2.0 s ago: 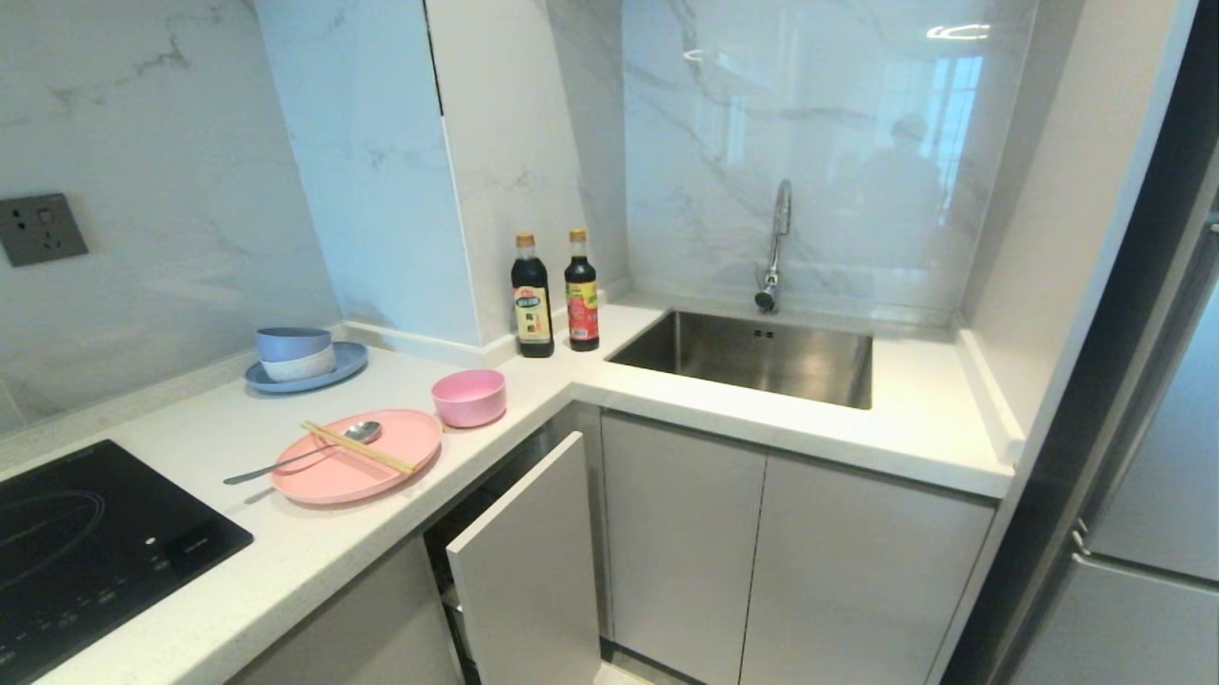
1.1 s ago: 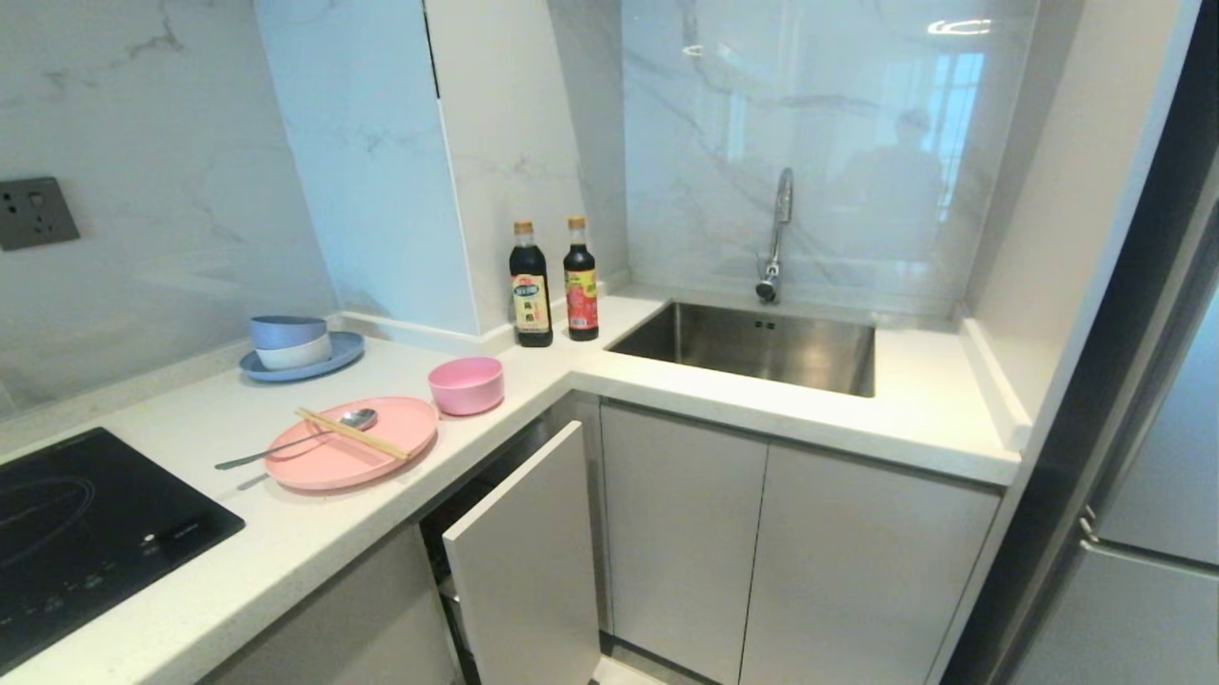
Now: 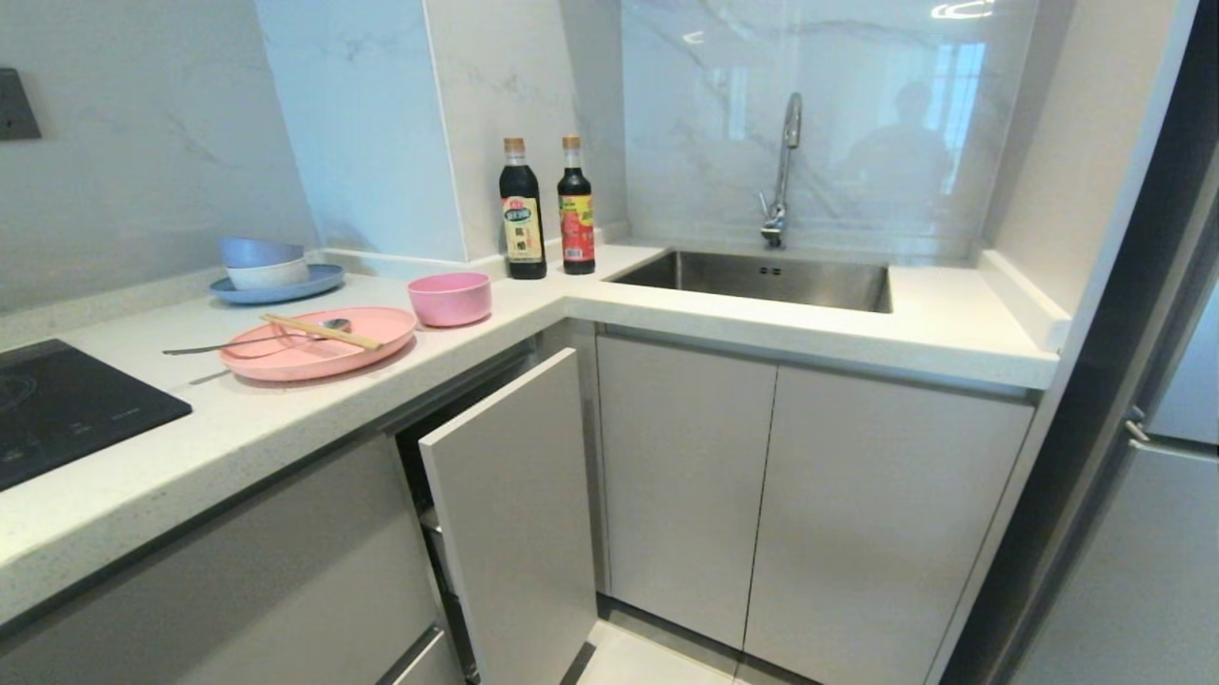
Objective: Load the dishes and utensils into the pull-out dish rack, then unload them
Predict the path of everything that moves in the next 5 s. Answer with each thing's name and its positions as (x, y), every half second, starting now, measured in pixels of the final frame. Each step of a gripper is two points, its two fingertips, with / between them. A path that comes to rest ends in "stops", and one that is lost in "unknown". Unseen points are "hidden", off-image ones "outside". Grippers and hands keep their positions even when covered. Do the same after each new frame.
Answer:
robot's left gripper: outside outside outside outside outside outside (58, 154)/(61, 154) (421, 309)/(423, 309) (464, 381)/(479, 388) (465, 387)/(515, 414) (475, 400)/(534, 432)

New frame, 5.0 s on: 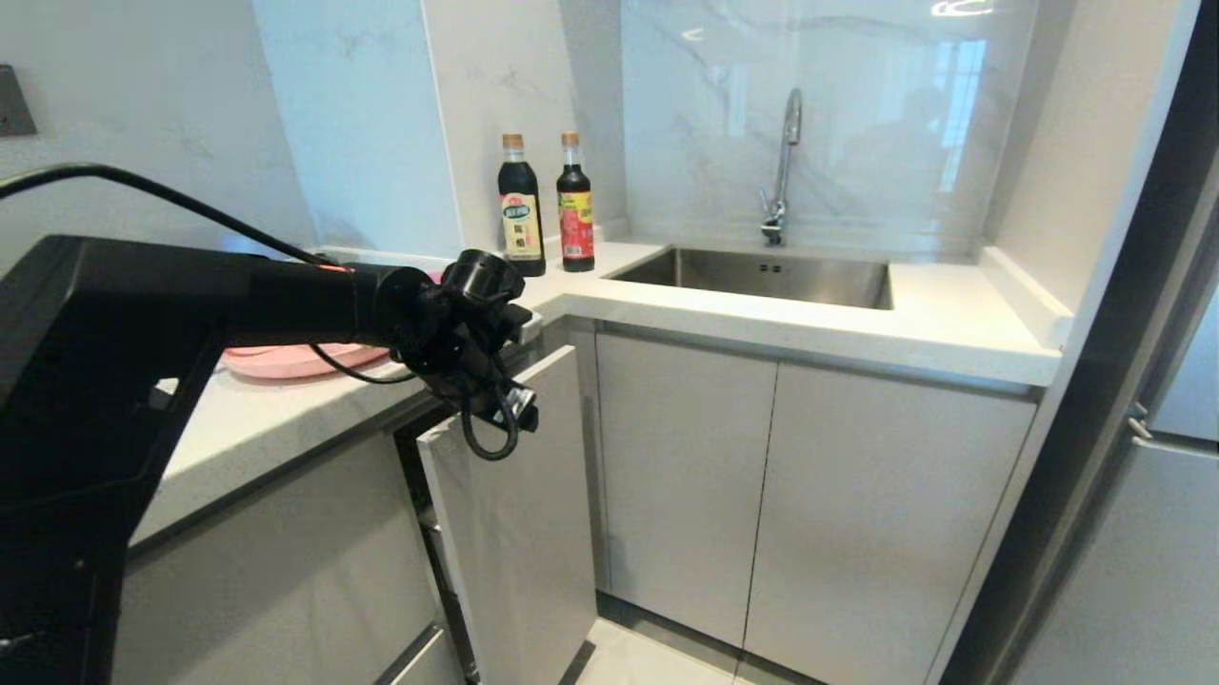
pull-out dish rack drawer: (503, 523) (503, 523) (522, 530) (543, 537) (568, 545) (598, 553) stops
robot's left gripper: (475, 400)/(534, 432) (482, 411)/(544, 445) (517, 423)/(583, 458) (576, 438)/(649, 476) (634, 453)/(714, 494) (664, 460)/(751, 504) (693, 420)/(793, 461) (644, 261)/(649, 262) outside outside outside

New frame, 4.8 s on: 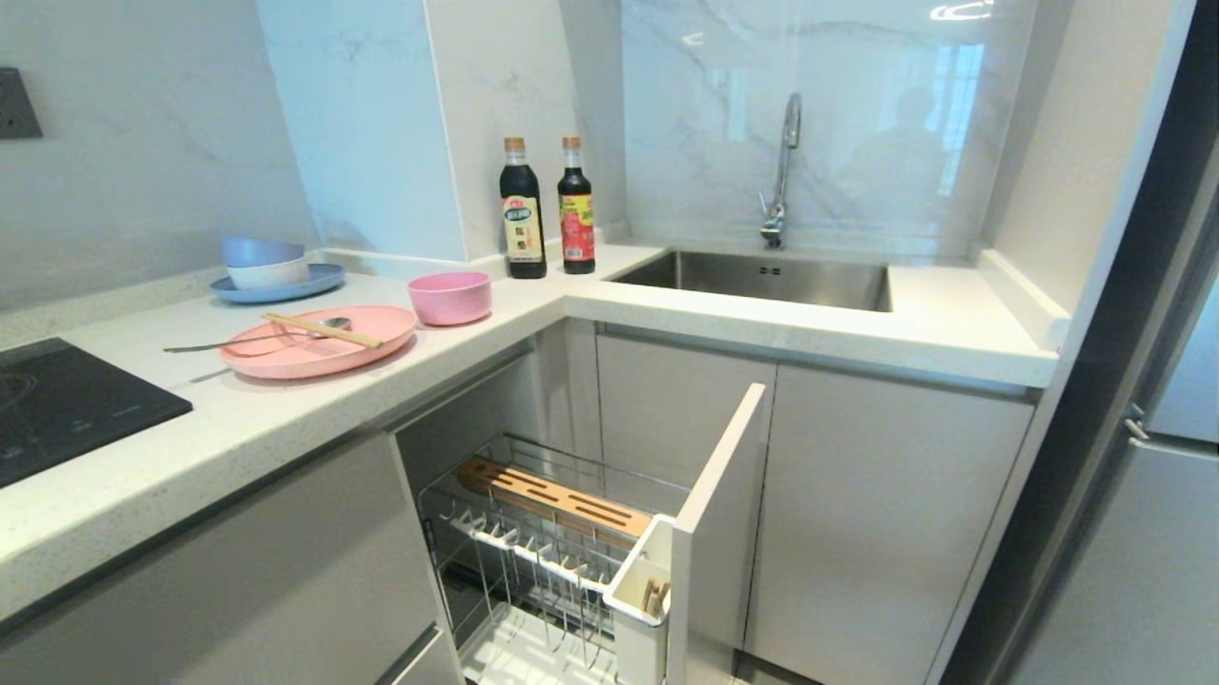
pull-out dish rack drawer: (598, 554) (598, 554) (598, 554) (598, 554) (598, 552) (597, 540) (593, 527) (588, 514) (586, 508) stops
pair of wooden chopsticks: (320, 329) (320, 329) (320, 329) (320, 329) (316, 325) (271, 303) (213, 279) (132, 256) (85, 245) (59, 240) (32, 234)

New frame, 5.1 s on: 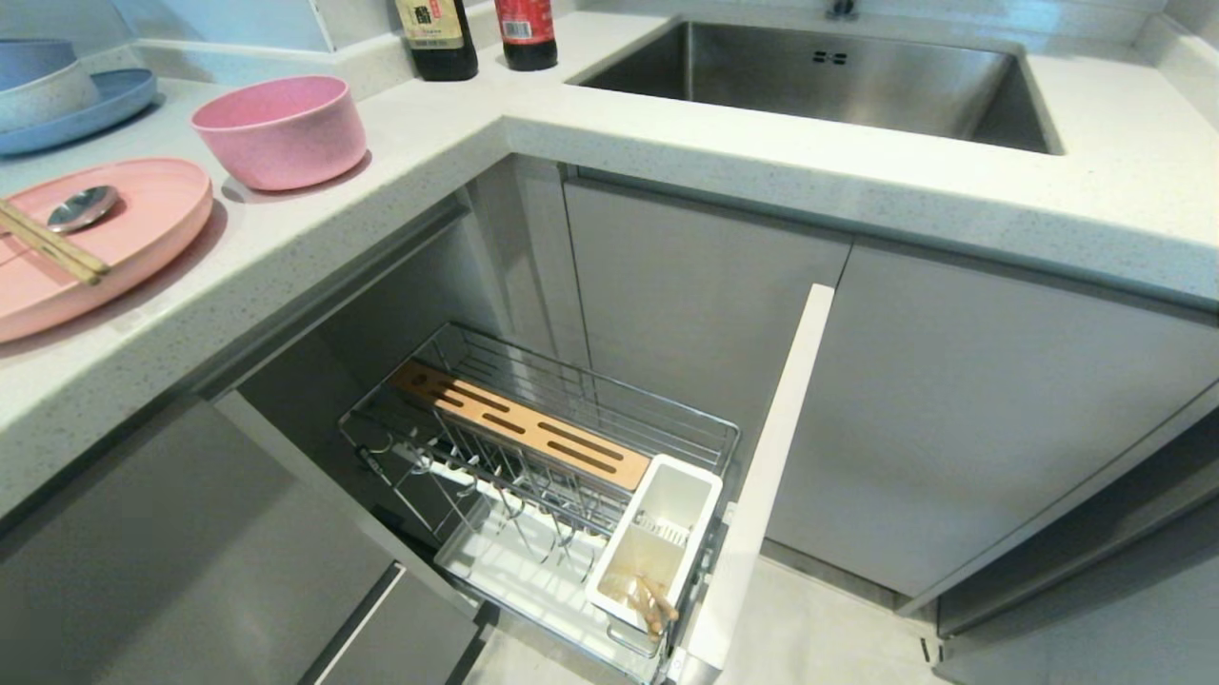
robot's left gripper: outside outside outside outside outside outside outside/(2, 145) outside/(106, 187) outside/(166, 206) outside/(167, 209) (57, 258)/(112, 236)

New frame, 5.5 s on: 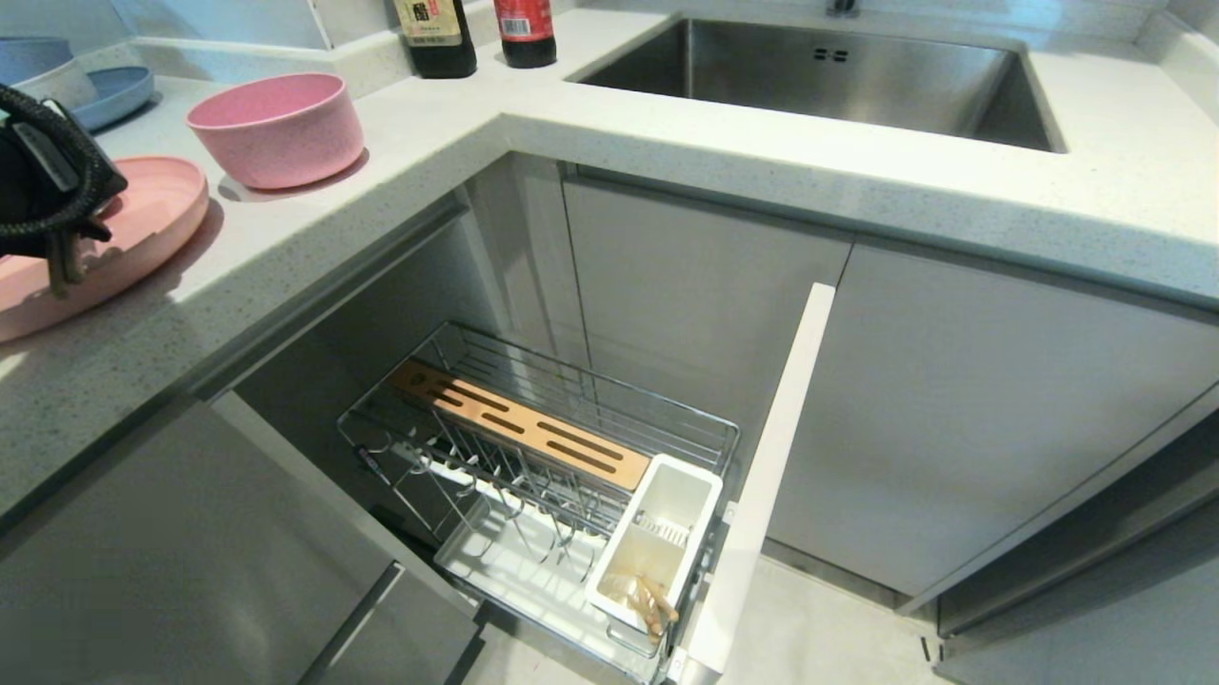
pair of wooden chopsticks: (55, 226) hidden hidden (200, 202) (260, 429) (321, 577) (419, 588) (494, 589) (537, 588) (565, 594) (581, 596)
robot's left gripper: (73, 242)/(92, 234) outside outside outside (150, 611)/(150, 623) (309, 643)/(317, 656) (448, 612)/(457, 625) (511, 624)/(520, 636) (551, 613)/(560, 624) (567, 615)/(575, 625) (580, 617)/(589, 627)

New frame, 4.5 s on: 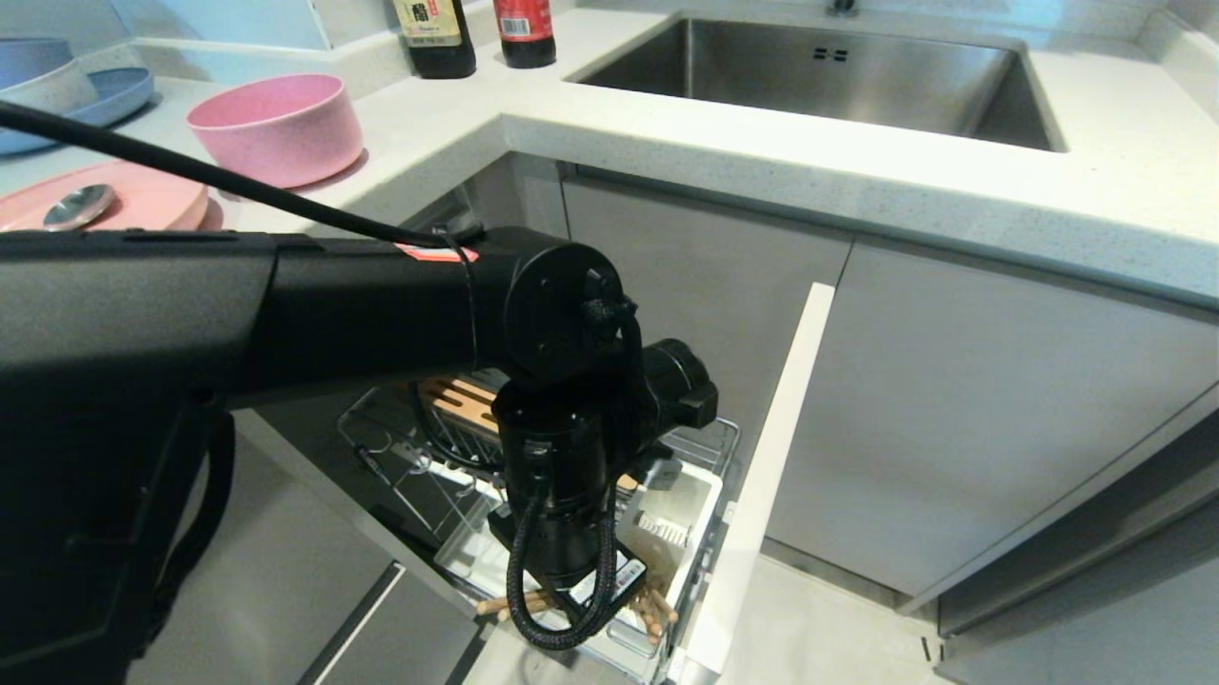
pair of wooden chopsticks: (564, 594) (581, 596) (585, 597) (592, 591) (600, 584) stops
robot's left gripper: (564, 616)/(573, 626) (580, 617)/(588, 626) (583, 617)/(592, 626) (567, 595)/(609, 644) (543, 561)/(611, 636) (510, 503)/(557, 542) (470, 319)/(473, 320) outside outside outside outside

